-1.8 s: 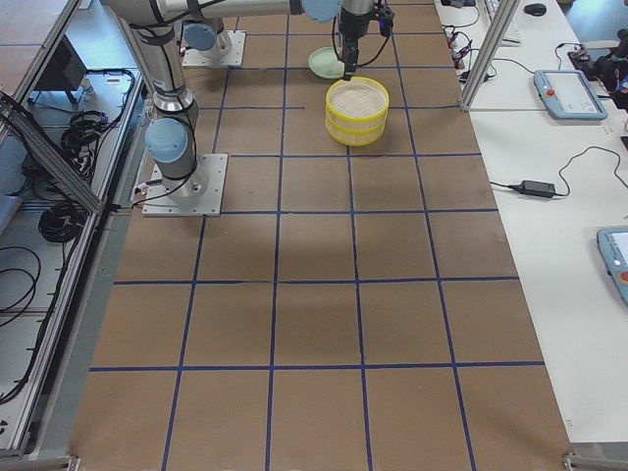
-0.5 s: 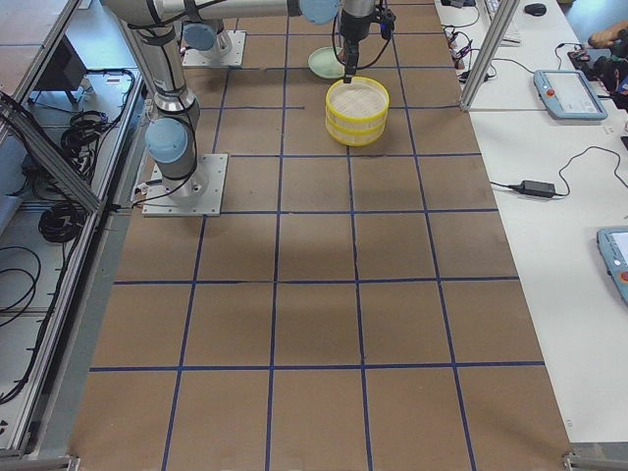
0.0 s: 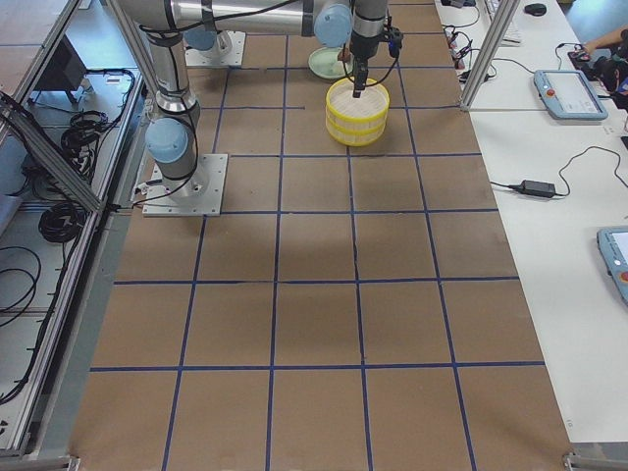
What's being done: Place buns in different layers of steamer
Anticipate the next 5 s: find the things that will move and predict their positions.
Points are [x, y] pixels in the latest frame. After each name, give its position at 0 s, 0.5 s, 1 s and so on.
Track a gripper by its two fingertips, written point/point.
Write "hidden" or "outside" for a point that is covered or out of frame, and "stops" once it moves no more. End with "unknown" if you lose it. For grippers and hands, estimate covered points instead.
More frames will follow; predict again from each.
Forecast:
yellow steamer layer: [357, 103] [357, 103] [357, 103] [357, 103] [356, 102] [354, 131] [351, 163] [351, 169] [350, 173] [352, 164] [356, 134]
white bun: hidden hidden hidden hidden hidden hidden [356, 57] [360, 72] [363, 86] hidden hidden
right gripper: [356, 97]/[357, 91] [358, 111]/[359, 104] [359, 125]/[361, 117] [358, 126]/[360, 120] [357, 125]/[358, 121] [359, 155]/[360, 151] [360, 189]/[361, 185] [360, 195]/[361, 191] [359, 201]/[360, 197] [360, 192]/[361, 188] [361, 158]/[362, 155]
left gripper: outside outside [341, 48]/[341, 42] [342, 52]/[342, 46] [344, 56]/[344, 51] [348, 56]/[348, 51] [352, 56]/[352, 50] [355, 71]/[357, 65] [358, 85]/[361, 80] [355, 77]/[366, 78] [362, 47]/[369, 45]

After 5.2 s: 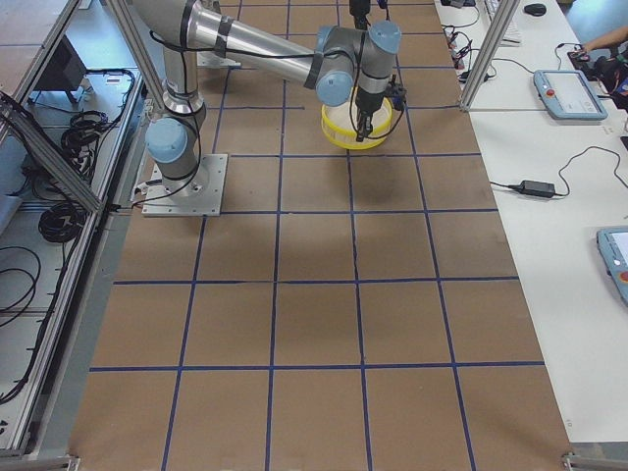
yellow steamer layer: [356, 119] [355, 112] [355, 105] stops
right gripper: [360, 141]/[361, 137] [357, 134]/[358, 130] [354, 126]/[355, 122] [352, 122]/[353, 117] [353, 123]/[354, 118] [354, 124]/[356, 119] [355, 125]/[357, 120] [355, 126]/[357, 119] [356, 125]/[358, 118] [347, 108]/[349, 100] [339, 90]/[341, 83]
left gripper: [358, 34]/[365, 32] [355, 42]/[360, 39] [352, 50]/[355, 45] [349, 56]/[351, 50] [351, 50]/[354, 44] [354, 39]/[358, 35] [356, 41]/[361, 37] [356, 53]/[361, 50] [355, 65]/[362, 62] outside outside

